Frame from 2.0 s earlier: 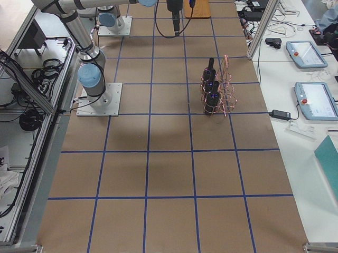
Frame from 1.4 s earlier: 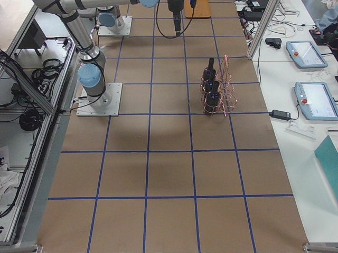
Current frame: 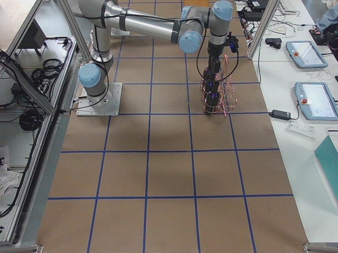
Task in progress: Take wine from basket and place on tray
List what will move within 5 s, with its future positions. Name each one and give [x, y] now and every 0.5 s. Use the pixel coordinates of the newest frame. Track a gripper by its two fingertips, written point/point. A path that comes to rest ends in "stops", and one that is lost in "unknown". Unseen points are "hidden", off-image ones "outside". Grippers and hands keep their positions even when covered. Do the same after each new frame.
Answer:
dark wine bottle: [210, 89] [211, 86] [213, 82] [212, 77] [200, 68] [189, 58] [184, 48] [180, 39] [177, 31] stops
robot's right gripper: [210, 63]/[213, 75] [211, 68]/[213, 78] [213, 70]/[214, 75] [219, 56]/[220, 60] [205, 46]/[205, 50] [193, 37]/[192, 41] [187, 26]/[186, 29] [181, 19]/[179, 21] [180, 14]/[177, 16] [181, 11]/[178, 13] [181, 11]/[178, 13]

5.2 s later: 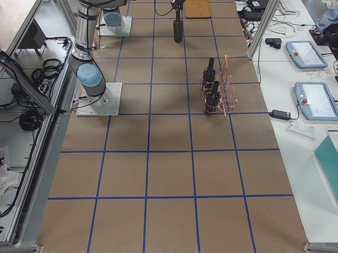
robot's left gripper: outside outside outside outside outside/[183, 2] [180, 4]/[180, 10] [180, 7]/[180, 14] [179, 10]/[179, 15] [180, 12]/[180, 14] [181, 11]/[181, 11] [180, 7]/[180, 12]
robot's right gripper: [182, 10]/[178, 13] [183, 3]/[176, 11] [182, 2]/[177, 10] [180, 6]/[176, 15] [180, 10]/[179, 19] [179, 14]/[181, 24] [181, 17]/[183, 26] [184, 16]/[185, 26] [187, 17]/[187, 28] [184, 17]/[184, 28] [182, 16]/[181, 27]

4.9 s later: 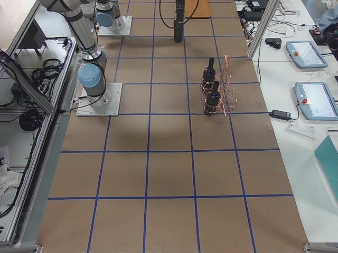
dark wine bottle: [178, 28] [178, 28] [179, 28] [179, 27] [185, 18] [193, 8] [197, 1] stops
robot's left gripper: [180, 8]/[180, 12] [181, 5]/[181, 12] [182, 9]/[182, 14] [183, 10]/[183, 13] outside/[189, 2] outside outside outside outside outside outside

